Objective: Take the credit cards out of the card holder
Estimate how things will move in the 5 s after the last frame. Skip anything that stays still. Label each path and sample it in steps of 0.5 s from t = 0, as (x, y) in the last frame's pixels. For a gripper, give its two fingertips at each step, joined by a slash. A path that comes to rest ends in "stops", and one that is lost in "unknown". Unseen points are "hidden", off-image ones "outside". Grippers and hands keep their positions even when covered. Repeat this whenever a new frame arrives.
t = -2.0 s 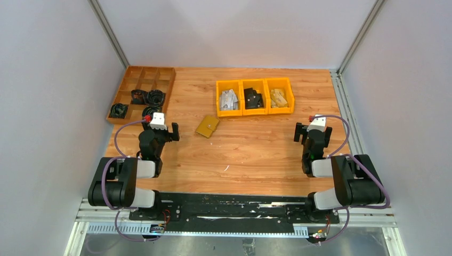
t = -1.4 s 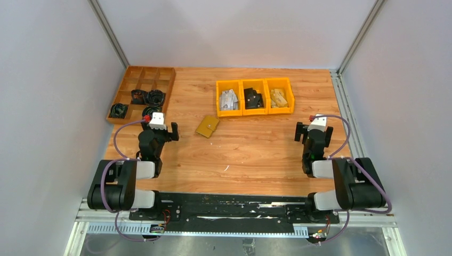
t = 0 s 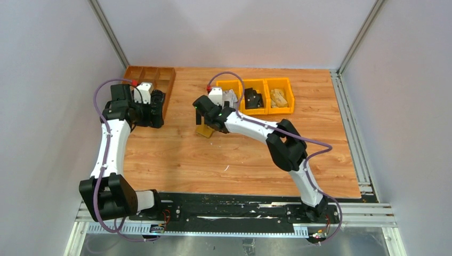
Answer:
yellow card holder: (208, 127) hidden hidden hidden hidden hidden hidden (186, 126) (182, 122) (180, 123) (178, 125)
robot's left gripper: (144, 119)/(163, 121) (146, 121)/(165, 125) (147, 122)/(166, 125) (148, 123)/(167, 127) (151, 124)/(169, 128) (154, 126)/(172, 127) (166, 128)/(180, 126) (172, 127)/(181, 124) (173, 127)/(180, 125) (175, 123)/(176, 122) (172, 124)/(173, 124)
robot's right gripper: (202, 118)/(221, 118) (199, 124)/(217, 122) (197, 133)/(214, 129) (199, 144)/(216, 136) (199, 144)/(216, 135) (203, 147)/(215, 139) (193, 130)/(205, 123) (183, 137)/(194, 128) (180, 134)/(191, 124) (178, 132)/(194, 120) (180, 118)/(193, 111)

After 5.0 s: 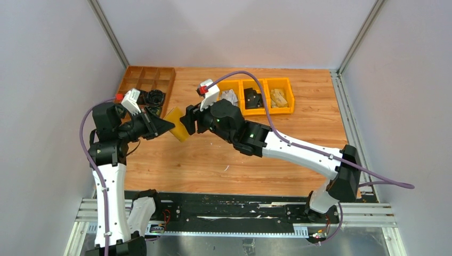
yellow card holder: (178, 124) (176, 126) (175, 127) (174, 127) (175, 127) (177, 128) (179, 127) (180, 124) (180, 120) (181, 117) (182, 115)
robot's left gripper: (172, 124)/(173, 124) (172, 125)/(172, 125) (171, 126)/(171, 126) (168, 126)/(169, 125) (169, 129)/(170, 129) (171, 131)/(171, 131) (172, 129)/(173, 130) (173, 128)/(174, 128) (173, 119)/(173, 119) stops
robot's right gripper: (180, 118)/(193, 111) (178, 121)/(189, 114) (176, 125)/(190, 116) (178, 122)/(181, 120) (187, 116)/(187, 116) (187, 119)/(199, 111) (191, 127)/(204, 117) (195, 130)/(208, 120) (192, 126)/(205, 115) (195, 133)/(206, 121) (192, 140)/(199, 127)

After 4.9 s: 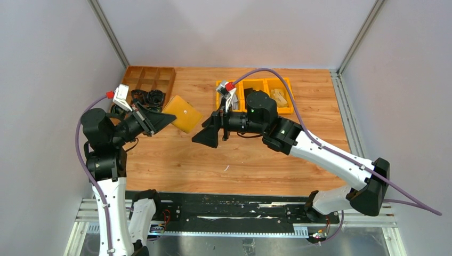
yellow card holder: (182, 114) (183, 117) (184, 120) (185, 122) (187, 124) (188, 125) (188, 129) (191, 136) (196, 158) (203, 189) (205, 197)
robot's left gripper: (174, 115)/(174, 115) (176, 118)/(176, 118) (177, 121)/(177, 121) (179, 123)/(179, 123) (179, 125)/(179, 126) (179, 125)/(179, 126) (180, 128)/(180, 128) (180, 131)/(180, 132) (178, 125)/(181, 131) (169, 125)/(178, 132) (158, 125)/(175, 136)
robot's right gripper: (192, 138)/(201, 126) (192, 143)/(198, 130) (196, 129)/(204, 119) (193, 125)/(194, 120) (200, 118)/(198, 116) (198, 115)/(198, 115) (196, 111)/(194, 110) (193, 110)/(193, 110) (199, 113)/(199, 113) (204, 130)/(208, 125) (207, 195)/(213, 178)

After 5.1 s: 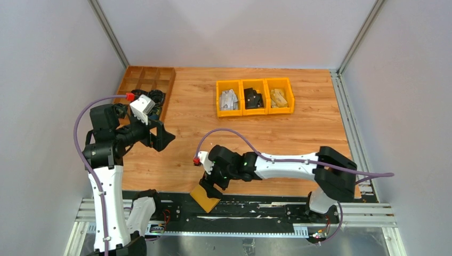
yellow card holder: (205, 197) (205, 197) (199, 148) (188, 127) (178, 133) (173, 140) (176, 137) (180, 120) stops
robot's left gripper: (157, 123)/(175, 135) (161, 124)/(177, 136) (162, 127)/(178, 139) (161, 132)/(178, 152) (155, 122)/(173, 143) (165, 129)/(170, 135) (170, 130)/(170, 130) (171, 113)/(171, 113) stops
robot's right gripper: (208, 197)/(213, 181) (209, 190)/(209, 190) (207, 150)/(207, 150) (196, 126)/(196, 126) (185, 133)/(185, 133) (181, 137)/(181, 137) (193, 125)/(201, 123) (207, 139)/(212, 130) (201, 138)/(204, 130) (197, 131)/(200, 123) (191, 121)/(193, 113)

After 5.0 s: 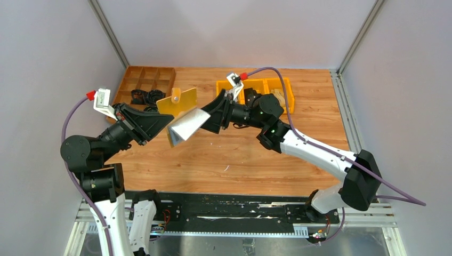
yellow card holder: (181, 117) (181, 122) (181, 124) (180, 130) (181, 132) (179, 135) (175, 140) (173, 134) (172, 127) stops
robot's left gripper: (172, 114)/(172, 114) (174, 118)/(174, 118) (171, 118)/(179, 129) (172, 127)/(180, 139) (164, 124)/(171, 129) (157, 124)/(177, 140) (170, 131)/(179, 141) (173, 130)/(173, 130) (169, 116)/(169, 116) stops
robot's right gripper: (191, 121)/(193, 114) (190, 117)/(189, 111) (188, 117)/(188, 117) (187, 124)/(187, 124) (187, 127)/(187, 127) (187, 125)/(187, 125) (182, 134)/(182, 134) (183, 137)/(182, 134) (192, 150)/(190, 144) (192, 149)/(191, 145) (197, 147)/(196, 143)

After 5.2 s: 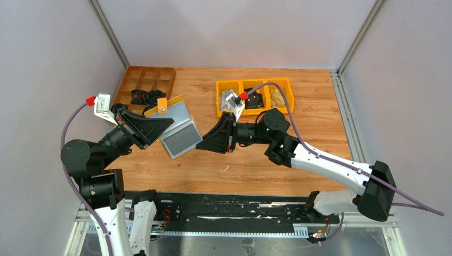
yellow card holder: (174, 127) (172, 125) (174, 129) (175, 131) (182, 144) (188, 148) (189, 151) (190, 154) (189, 155) (187, 150) (182, 135)
robot's left gripper: (172, 117)/(172, 117) (172, 117)/(172, 118) (174, 121)/(174, 121) (174, 124)/(174, 124) (170, 120)/(178, 127) (171, 120)/(179, 130) (174, 137)/(183, 148) (179, 146)/(185, 158) (181, 148)/(183, 152) (182, 146)/(182, 147) (175, 129)/(175, 129)
robot's right gripper: (196, 145)/(196, 143) (194, 140)/(194, 139) (190, 135)/(190, 130) (188, 133)/(187, 128) (185, 133)/(185, 133) (191, 138)/(191, 138) (191, 135)/(191, 135) (191, 142)/(191, 142) (192, 146)/(192, 146) (191, 146)/(191, 146) (196, 128)/(197, 121)

